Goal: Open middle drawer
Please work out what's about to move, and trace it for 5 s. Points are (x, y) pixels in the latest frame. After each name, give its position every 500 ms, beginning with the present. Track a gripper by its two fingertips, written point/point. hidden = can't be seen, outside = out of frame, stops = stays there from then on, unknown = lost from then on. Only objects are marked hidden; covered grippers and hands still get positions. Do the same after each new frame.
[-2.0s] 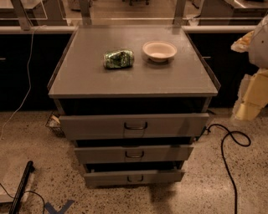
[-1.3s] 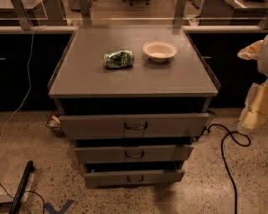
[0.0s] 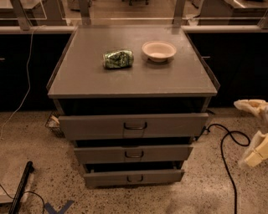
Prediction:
robot gripper: (235, 104)/(242, 166) (219, 106)/(226, 166) (208, 110)/(213, 168) (199, 114)/(201, 170) (191, 119)/(188, 172) (189, 118)/(182, 169) (187, 120)/(179, 171) (186, 133)/(176, 182) (191, 144)/(179, 190) (179, 142)/(167, 185) (175, 141)/(163, 183)

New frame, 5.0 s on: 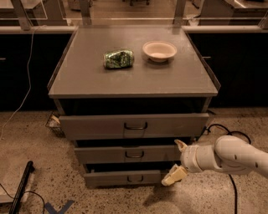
robot gripper: (175, 141)/(163, 183) (166, 142)/(155, 183) (162, 143)/(151, 183) (161, 143)/(149, 183) (160, 142)/(147, 180) (162, 140)/(148, 177) (164, 138)/(149, 172) (166, 138)/(149, 169) (167, 138)/(150, 168) (165, 139)/(150, 161) (160, 140)/(152, 154)

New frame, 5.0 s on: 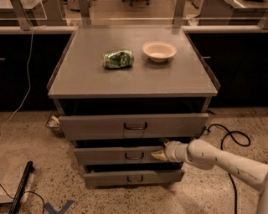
gray drawer with dark handle: (134, 153) (134, 154) (134, 156) (134, 157) (134, 160) (135, 161) (135, 163) (135, 162) (135, 162) (135, 163) (135, 167)
robot gripper: (160, 140)/(152, 154) (158, 143)/(151, 155) (156, 145)/(151, 157) (156, 148)/(152, 159) (158, 152)/(154, 162) (159, 154)/(156, 164) (160, 156)/(156, 166) (163, 152)/(157, 165) (165, 149)/(156, 167) (166, 151)/(157, 169) (166, 160)/(160, 173)

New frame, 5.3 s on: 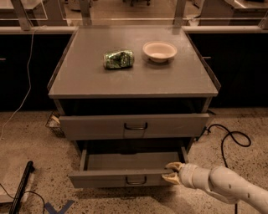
robot gripper: (166, 166)/(162, 176) (168, 186)/(166, 190) (168, 193)/(168, 195) (171, 189)/(167, 200) (179, 176)/(166, 212) (180, 171)/(164, 212) (178, 165)/(161, 210) (174, 158)/(159, 202) (169, 160)/(158, 193) (164, 165)/(158, 183) (162, 170)/(159, 179)

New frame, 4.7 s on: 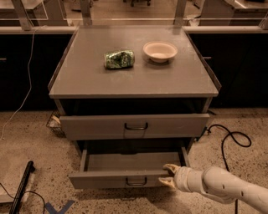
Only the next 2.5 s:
gray drawer with dark handle: (135, 169) (135, 170) (135, 171) (135, 175) stops
robot gripper: (163, 167)/(159, 179) (162, 170)/(159, 179) (162, 171)/(160, 181) (162, 177)/(160, 186) stops

